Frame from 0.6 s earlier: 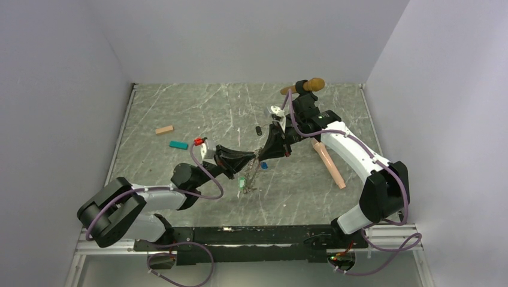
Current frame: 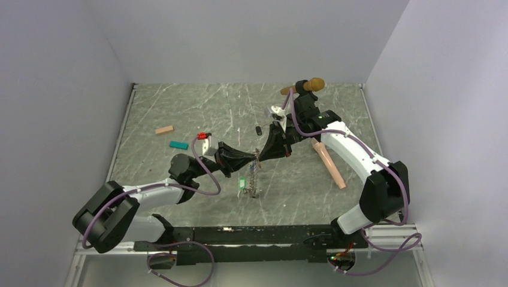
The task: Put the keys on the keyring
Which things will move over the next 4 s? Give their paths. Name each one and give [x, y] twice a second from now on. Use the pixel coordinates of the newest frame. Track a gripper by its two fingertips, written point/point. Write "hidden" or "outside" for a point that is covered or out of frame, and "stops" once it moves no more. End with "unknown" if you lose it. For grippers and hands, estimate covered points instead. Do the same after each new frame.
large metal keyring: [254, 176] [249, 165] [244, 154] [235, 141] [203, 121] [185, 115] [170, 123] [166, 126] [166, 126]
key with blue tag: [253, 166] [250, 156] [247, 146] [245, 138] hidden hidden hidden hidden [153, 115]
robot's left gripper: [256, 157]/[256, 157] [252, 155]/[252, 155] [245, 148]/[245, 148] [246, 121]/[246, 121] [208, 101]/[208, 101] [179, 104]/[179, 104] [165, 109]/[178, 106] [154, 117]/[175, 116] [163, 142]/[185, 145]
robot's right gripper: [259, 159]/[259, 158] [259, 159]/[259, 158] [265, 160]/[262, 153] [272, 155]/[270, 147] [273, 155]/[271, 146] [274, 154]/[272, 146] [274, 154]/[273, 145] [289, 153]/[290, 135] [314, 128]/[334, 117]

